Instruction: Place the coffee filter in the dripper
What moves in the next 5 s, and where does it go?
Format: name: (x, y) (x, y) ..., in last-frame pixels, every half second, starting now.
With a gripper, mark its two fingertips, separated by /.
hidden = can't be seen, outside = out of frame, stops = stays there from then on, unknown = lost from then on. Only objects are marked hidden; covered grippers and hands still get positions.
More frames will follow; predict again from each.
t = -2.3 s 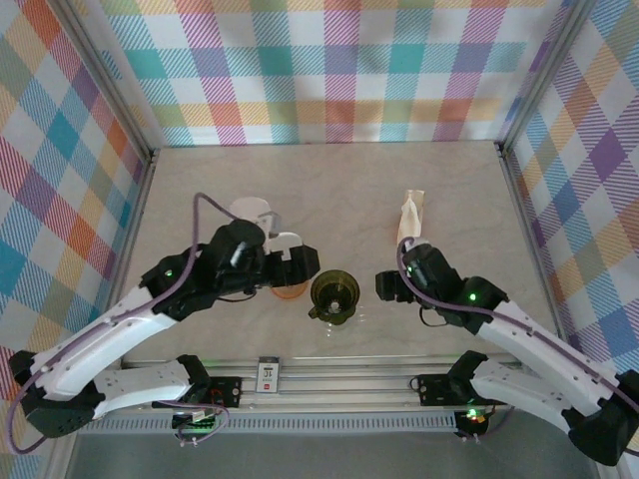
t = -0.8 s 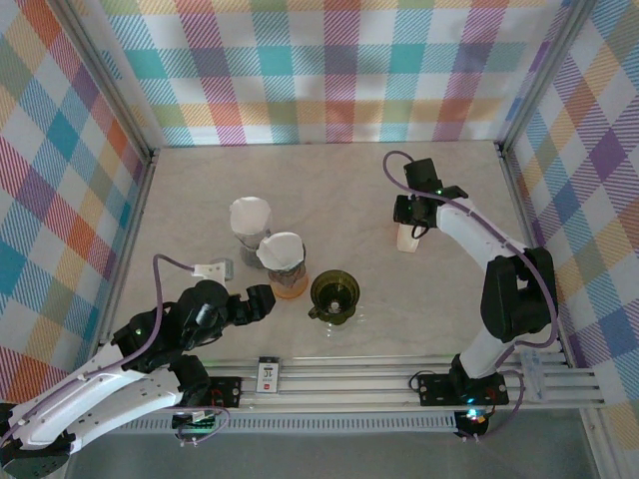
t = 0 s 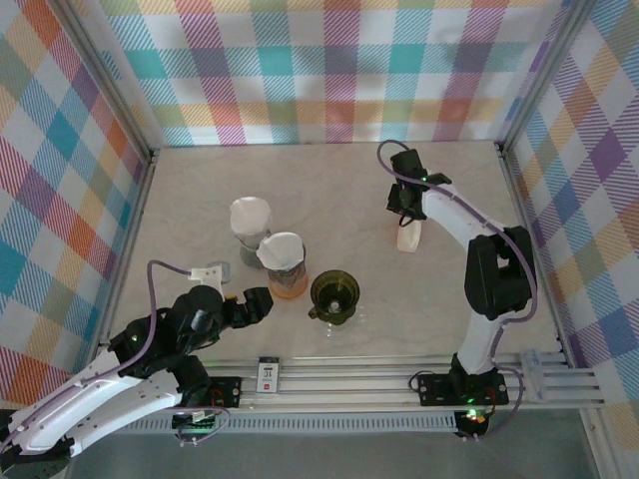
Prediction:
white paper coffee filter: (409, 216) (409, 216) (409, 216) (408, 216) (406, 216) (404, 216) (384, 255) (364, 282) (352, 287) (344, 286) (342, 286)
robot's left gripper: (238, 297)/(269, 291) (236, 296)/(267, 291) (236, 297)/(267, 292) (236, 298)/(267, 292) (236, 298)/(267, 292) (244, 294)/(276, 288) (249, 295)/(281, 289) (255, 296)/(287, 291) (262, 296)/(293, 293) stops
robot's right gripper: (397, 204)/(412, 208) (404, 207)/(412, 209) (404, 205)/(413, 207) (406, 205)/(412, 207) (410, 207)/(411, 207) (405, 207)/(406, 207) (388, 247)/(389, 247) (368, 274)/(368, 274) (335, 275)/(337, 274) (311, 282)/(328, 272) (323, 283)/(339, 273)

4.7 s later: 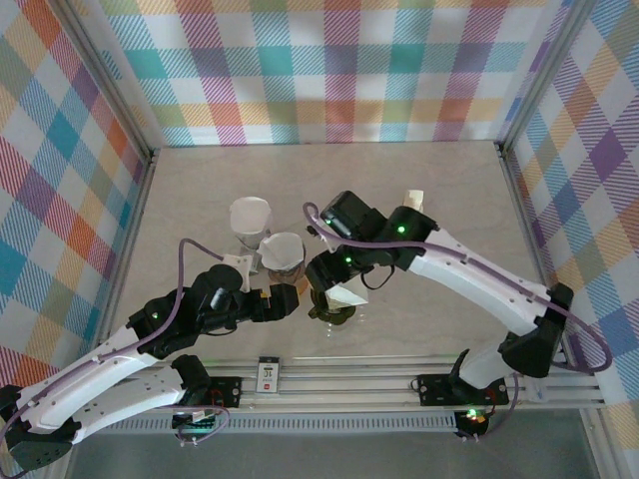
white paper coffee filter: (344, 286) (340, 285) (336, 289) (333, 290) stops
robot's left gripper: (267, 295)/(297, 293) (266, 295)/(296, 293) (266, 295)/(296, 293) (268, 295)/(297, 293) (275, 295)/(300, 292) (289, 287)/(310, 285) (293, 288)/(313, 287) (301, 285)/(318, 283) (306, 288)/(314, 287) stops
robot's right gripper: (312, 279)/(331, 268) (330, 288)/(339, 282) (328, 294)/(329, 293) (326, 299)/(327, 298) (318, 301)/(337, 285) (337, 286)/(365, 271) (334, 295)/(361, 280) stops

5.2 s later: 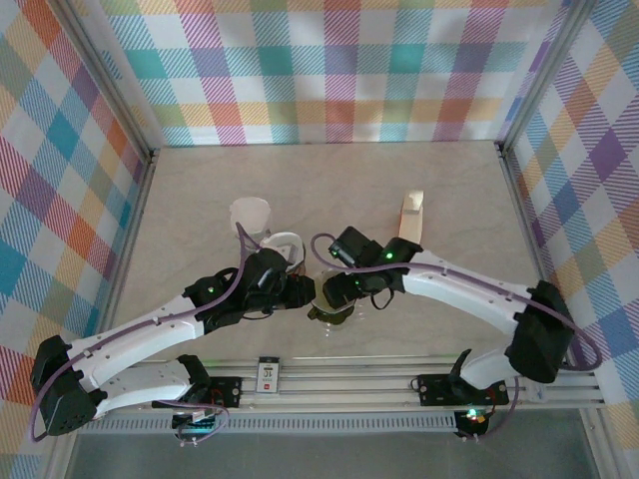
robot's left gripper: (306, 288)/(314, 288) (303, 289)/(316, 288) (297, 286)/(316, 283) (292, 284)/(311, 282) (300, 286)/(315, 285) (303, 286)/(317, 285) (307, 286)/(312, 286) (307, 287)/(312, 287) (307, 288)/(311, 288) (304, 288)/(314, 287) (291, 284)/(316, 281)
robot's right gripper: (333, 295)/(362, 281) (342, 278)/(373, 265) (344, 274)/(376, 261) (334, 283)/(367, 268) (331, 297)/(362, 282) (331, 300)/(362, 284) (331, 299)/(362, 284) (331, 299)/(362, 284) (330, 288)/(362, 273) (336, 281)/(368, 266) (346, 270)/(380, 256)

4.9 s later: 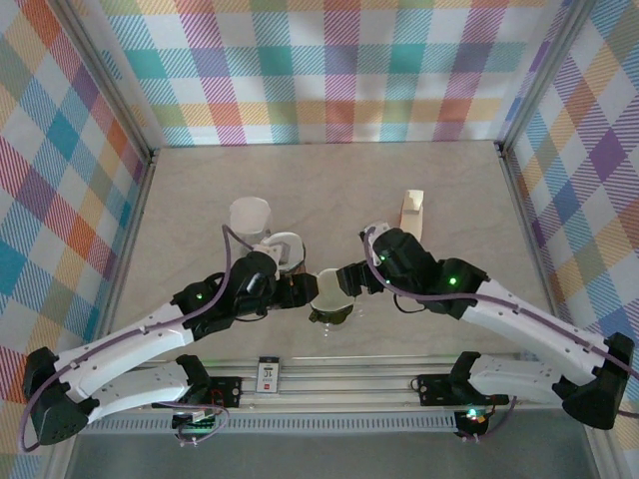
lined dripper with orange base: (285, 264) (285, 264) (285, 264) (285, 264) (286, 263) (293, 256) (298, 251) stops
lined clear glass dripper: (253, 232) (253, 232) (253, 232) (253, 232) (253, 232) (254, 232) (256, 233) (256, 233) (256, 233) (256, 233) (265, 225)
robot's left gripper: (297, 286)/(316, 284) (258, 277)/(289, 269) (230, 288)/(241, 280) (257, 290)/(257, 290) (267, 284)/(267, 284) (276, 279)/(276, 279) (286, 275)/(286, 274) (250, 281)/(255, 277) (234, 276)/(235, 274) (242, 254)/(242, 254) (251, 243)/(251, 243)
robot's right gripper: (342, 272)/(376, 257) (362, 262)/(400, 255) (370, 270)/(407, 263) (366, 272)/(402, 263) (369, 273)/(404, 265) (370, 276)/(406, 267) (370, 276)/(406, 268) (366, 277)/(402, 269) (366, 278)/(401, 270) (371, 278)/(407, 270) (373, 278)/(408, 270)

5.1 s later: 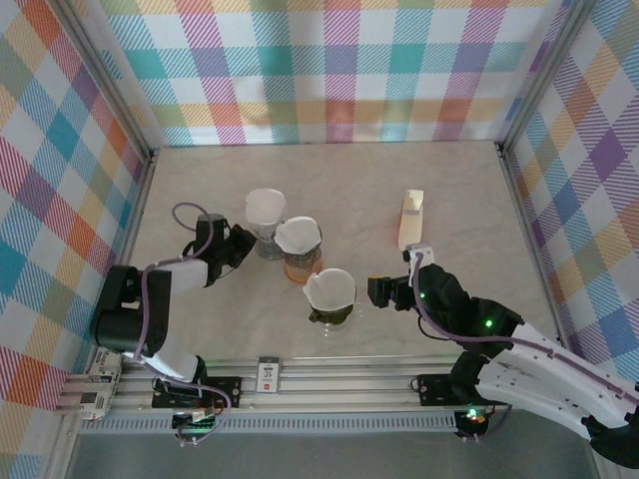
lined clear glass dripper: (268, 224) (291, 213) (309, 207) stops
robot's left gripper: (254, 239)/(254, 239) (277, 222)/(277, 221) (293, 216)/(294, 216) (247, 224)/(266, 204) (197, 223)/(231, 209) (182, 240)/(216, 230) (189, 243)/(222, 234) (195, 242)/(228, 235) stops
robot's right gripper: (373, 278)/(408, 270) (373, 278)/(408, 271) (372, 278)/(408, 271) (372, 278)/(408, 271) (373, 277)/(408, 270) (377, 275)/(412, 268) (376, 267)/(414, 262) (394, 238)/(433, 236) (425, 239)/(461, 241) (427, 229)/(460, 230) (425, 229)/(458, 229)

